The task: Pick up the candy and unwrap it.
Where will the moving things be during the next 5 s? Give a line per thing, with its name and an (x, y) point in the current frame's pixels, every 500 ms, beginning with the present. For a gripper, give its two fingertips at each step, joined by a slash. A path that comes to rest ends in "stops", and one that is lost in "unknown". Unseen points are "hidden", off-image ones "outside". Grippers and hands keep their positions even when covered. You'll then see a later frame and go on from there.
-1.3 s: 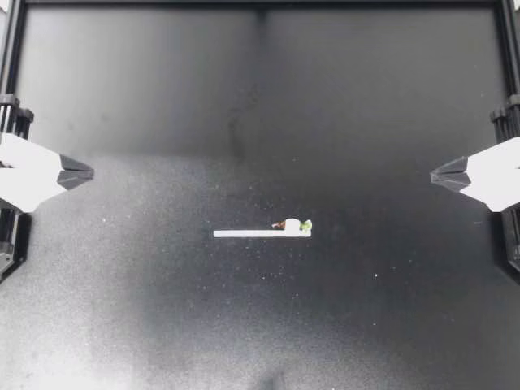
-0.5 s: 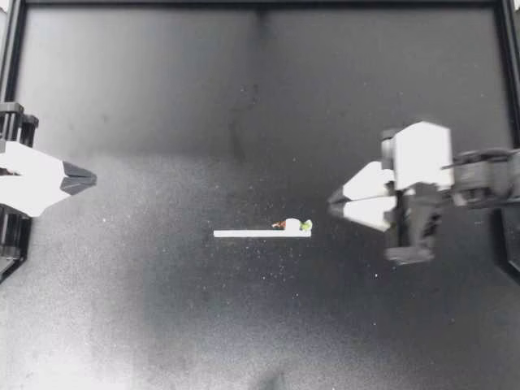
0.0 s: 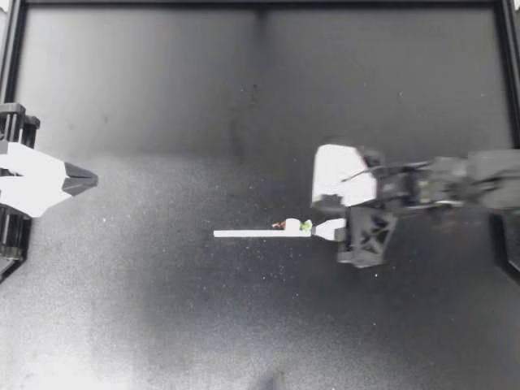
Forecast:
wrapped candy: (292, 224) (293, 223) (293, 223) (293, 222) (274, 216) (255, 210) (244, 205) (243, 208) (246, 207) (249, 208) (251, 209)
robot's left gripper: (83, 172)/(82, 178) (84, 174)/(83, 180) (84, 175)/(84, 181) (86, 177)/(86, 183) (130, 184)/(128, 206) (188, 180)/(185, 223) (212, 181)/(210, 224) (217, 194)/(216, 208) (212, 200)/(212, 200) stops
robot's right gripper: (315, 235)/(318, 195) (307, 241)/(310, 202) (306, 240)/(311, 207) (312, 223)/(312, 220) (292, 207)/(293, 204) (273, 209)/(273, 206) (264, 208)/(264, 205) (264, 209)/(264, 206) (272, 209)/(272, 206) (279, 207)/(279, 204) (285, 208)/(286, 205)

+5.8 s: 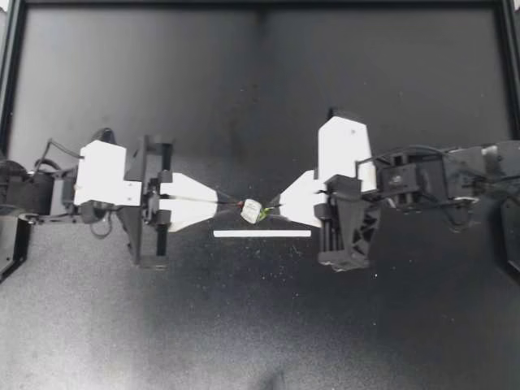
wrapped candy: (252, 210) (252, 209) (250, 210) (250, 222) (258, 231) (263, 225) (260, 226) (255, 226) (243, 232) (244, 221) (239, 210)
robot's left gripper: (222, 200)/(222, 200) (213, 200)/(213, 200) (213, 201)/(213, 201) (216, 204)/(216, 204) (218, 223)/(218, 223) (225, 217)/(225, 217) (222, 215)/(222, 215) (221, 214)/(221, 214) (220, 213)/(220, 213) (209, 213)/(209, 214) (203, 206)/(200, 223)
robot's right gripper: (276, 209)/(276, 207) (287, 208)/(287, 206) (291, 212)/(292, 206) (297, 201)/(303, 160) (287, 198)/(286, 165) (261, 216)/(254, 188) (260, 218)/(254, 194) (260, 224)/(255, 203) (254, 221)/(253, 218) (255, 207)/(255, 207) (250, 199)/(250, 199)

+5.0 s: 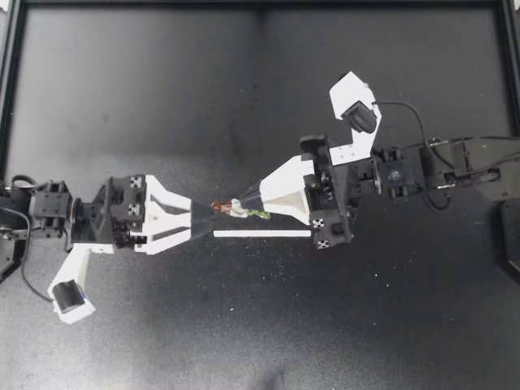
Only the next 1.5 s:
wrapped candy: (239, 210) (250, 198) (260, 201) (264, 214)
robot's left gripper: (203, 206)/(200, 223) (206, 160)/(213, 217) (234, 176)/(237, 229) (250, 173)/(255, 225)
robot's right gripper: (250, 199)/(250, 199) (264, 188)/(264, 188) (276, 189)/(276, 189) (278, 210)/(278, 210)

